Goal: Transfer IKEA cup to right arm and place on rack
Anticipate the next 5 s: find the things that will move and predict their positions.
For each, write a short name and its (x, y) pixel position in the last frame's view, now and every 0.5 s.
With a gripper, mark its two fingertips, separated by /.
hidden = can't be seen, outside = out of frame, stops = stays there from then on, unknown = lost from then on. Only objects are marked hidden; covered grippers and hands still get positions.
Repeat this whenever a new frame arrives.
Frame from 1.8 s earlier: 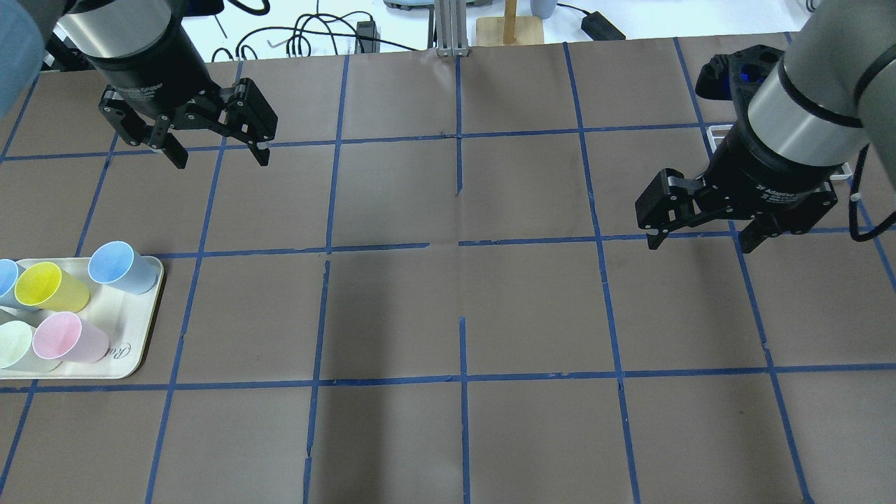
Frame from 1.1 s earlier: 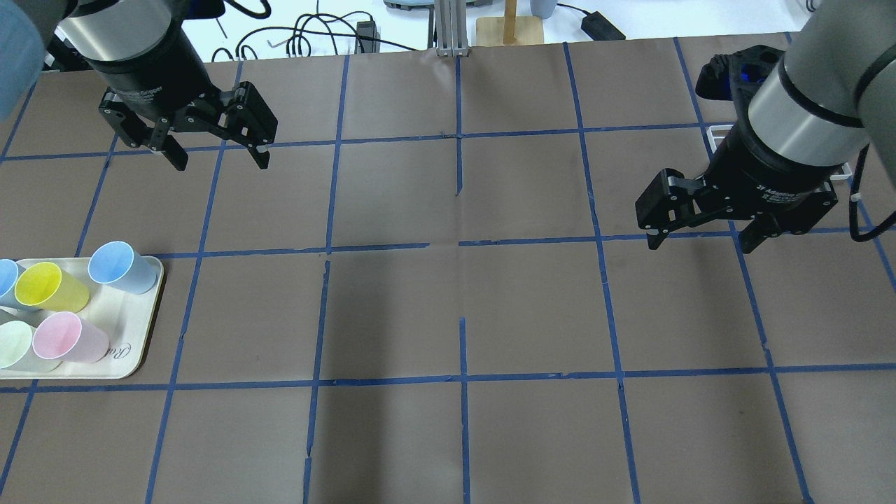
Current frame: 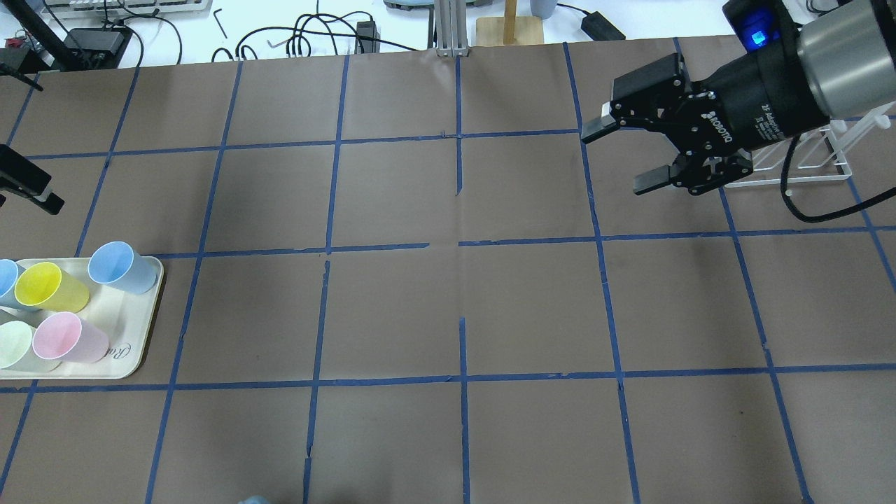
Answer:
light blue plastic cup: (123, 269) (123, 269) (123, 269) (123, 269) (123, 269) (119, 264) (118, 239) (146, 209) (207, 151) (257, 112) (316, 121)
robot's left gripper: (4, 201)/(59, 205) (35, 214)/(82, 220) (72, 239)/(112, 245) (87, 256)/(126, 263) (98, 253)/(122, 259) (107, 259)/(109, 259) (103, 238)/(104, 238) (158, 207)/(158, 207) (216, 159)/(215, 157) (283, 127)/(282, 125) (344, 143)/(344, 142)
robot's right gripper: (587, 142)/(635, 188) (549, 112)/(575, 168) (534, 96)/(537, 159) (510, 100)/(509, 165) (479, 125)/(487, 183) (498, 102)/(493, 170) (501, 107)/(493, 174) stops

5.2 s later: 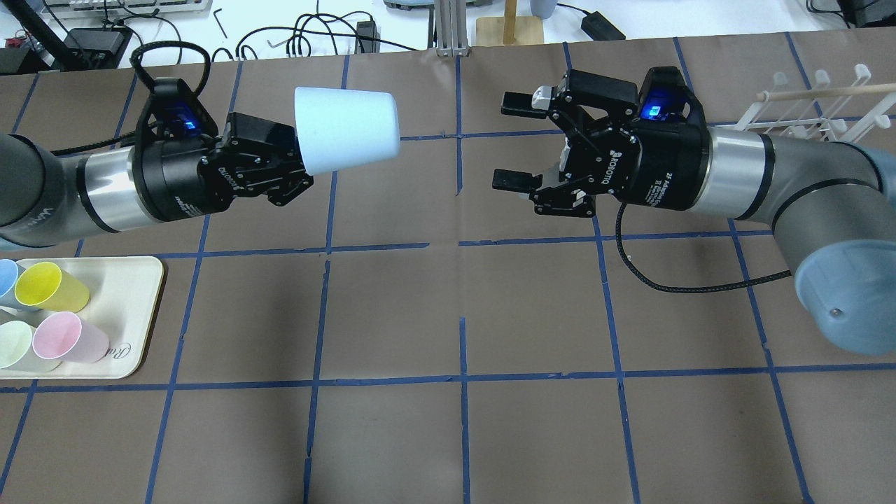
light blue plastic cup: (346, 129) (387, 165) (409, 171) (425, 170) (425, 170) (419, 167) (418, 163) (430, 154) (453, 135) (490, 111) (544, 125)
robot's left gripper: (362, 160)/(362, 158) (392, 185)/(391, 184) (409, 189)/(409, 188) (425, 188)/(425, 187) (425, 188)/(425, 187) (426, 189)/(425, 188) (425, 195)/(422, 177) (423, 196)/(419, 172) (418, 190)/(413, 166) (402, 173)/(395, 147) (340, 182)/(331, 155)
robot's right gripper: (504, 96)/(493, 169) (506, 84)/(491, 158) (486, 99)/(476, 170) (467, 121)/(464, 192) (463, 118)/(460, 191) (455, 128)/(454, 185) (456, 125)/(454, 180) (463, 118)/(460, 173) (491, 99)/(484, 155) (529, 77)/(518, 134) (564, 82)/(562, 136)

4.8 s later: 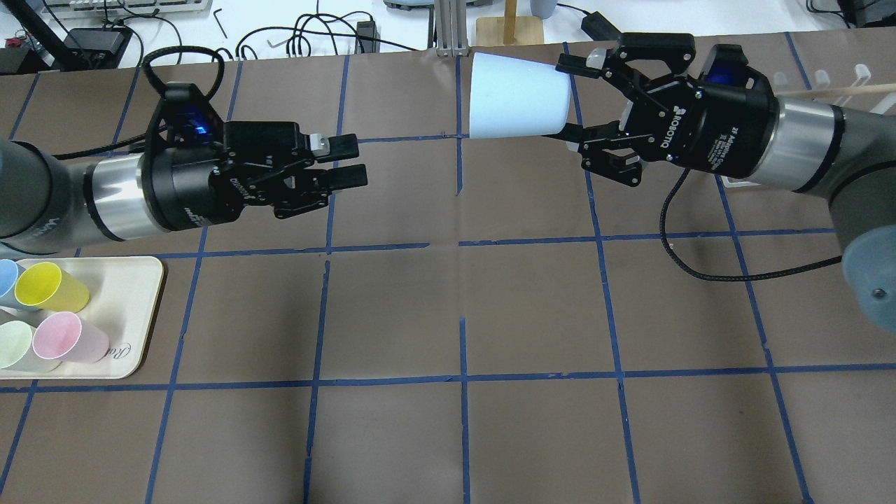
light blue plastic cup: (518, 97) (581, 164) (668, 214) (728, 205) (766, 176) (800, 146) (813, 133) (814, 128) (814, 124) (806, 129) (798, 134)
robot's left gripper: (371, 172)/(363, 145) (315, 192)/(311, 165) (296, 214)/(317, 195) (248, 212)/(294, 208) (195, 189)/(259, 184) (191, 172)/(263, 168) (190, 167)/(264, 166) (191, 168)/(265, 168) (187, 168)/(261, 169) (187, 163)/(262, 161) (188, 164)/(263, 160)
robot's right gripper: (555, 68)/(543, 125) (586, 117)/(602, 161) (668, 184)/(707, 206) (721, 182)/(768, 189) (758, 143)/(804, 143) (793, 118)/(836, 116) (812, 106)/(852, 102) (808, 105)/(847, 99) (806, 104)/(844, 98) (800, 109)/(836, 103) (790, 116)/(825, 110)

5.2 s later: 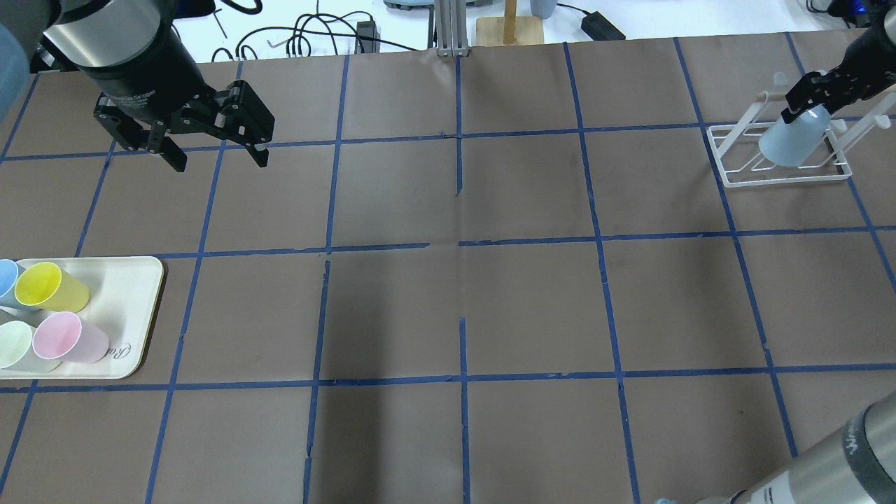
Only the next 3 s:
robot's right gripper: (787, 118)/(821, 113) (781, 122)/(814, 118) (776, 120)/(822, 116) (792, 105)/(845, 101) (804, 101)/(871, 105) (729, 158)/(806, 166) (678, 214)/(761, 219)

